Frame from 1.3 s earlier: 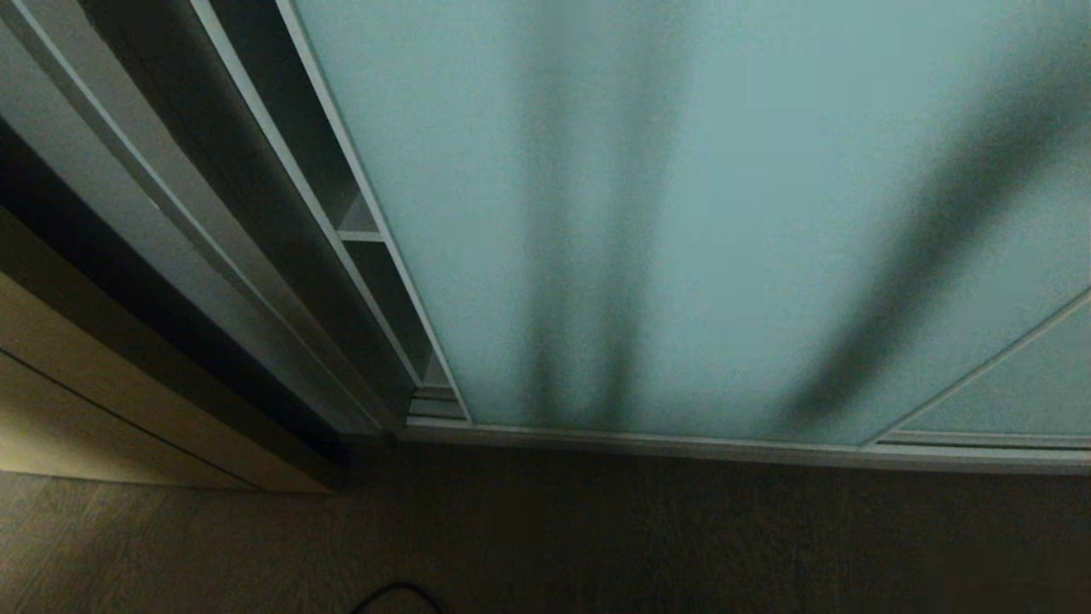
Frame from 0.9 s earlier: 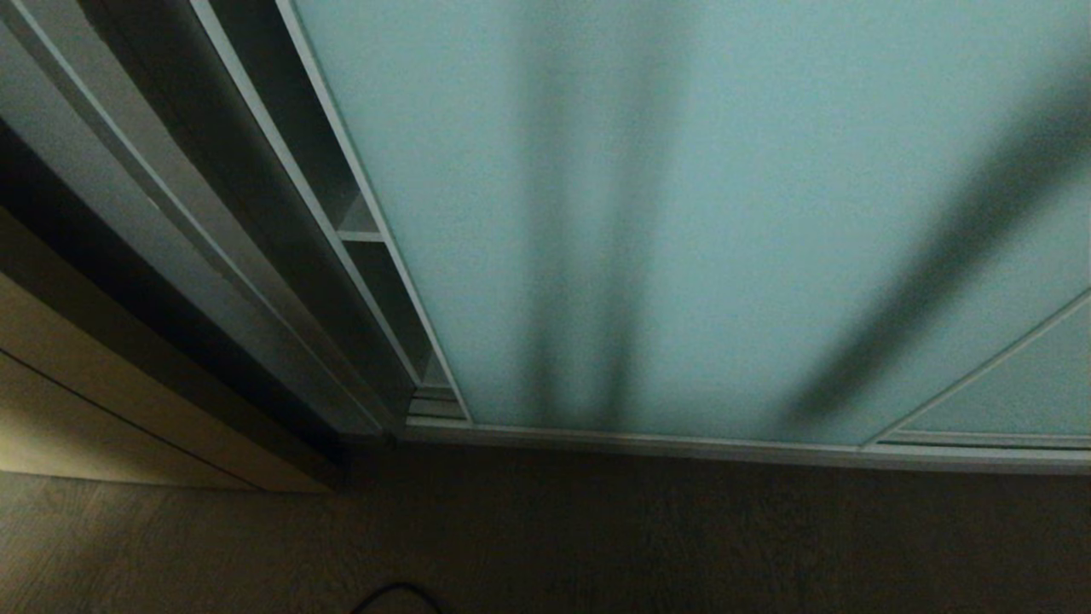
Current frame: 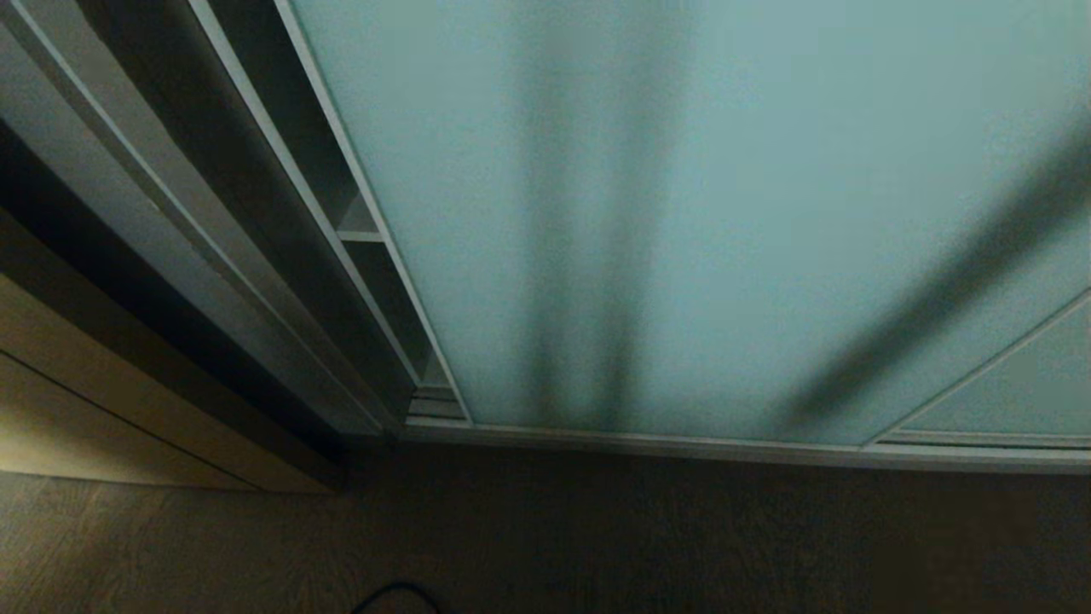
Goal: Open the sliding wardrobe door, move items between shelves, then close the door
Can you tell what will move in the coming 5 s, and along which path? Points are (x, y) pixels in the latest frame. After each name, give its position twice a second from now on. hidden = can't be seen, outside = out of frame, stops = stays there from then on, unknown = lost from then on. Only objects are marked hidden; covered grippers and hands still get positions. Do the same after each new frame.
pale blue sliding wardrobe door: (709, 198) (709, 198) (709, 198) (671, 195) (632, 192) (598, 189) (609, 189) stops

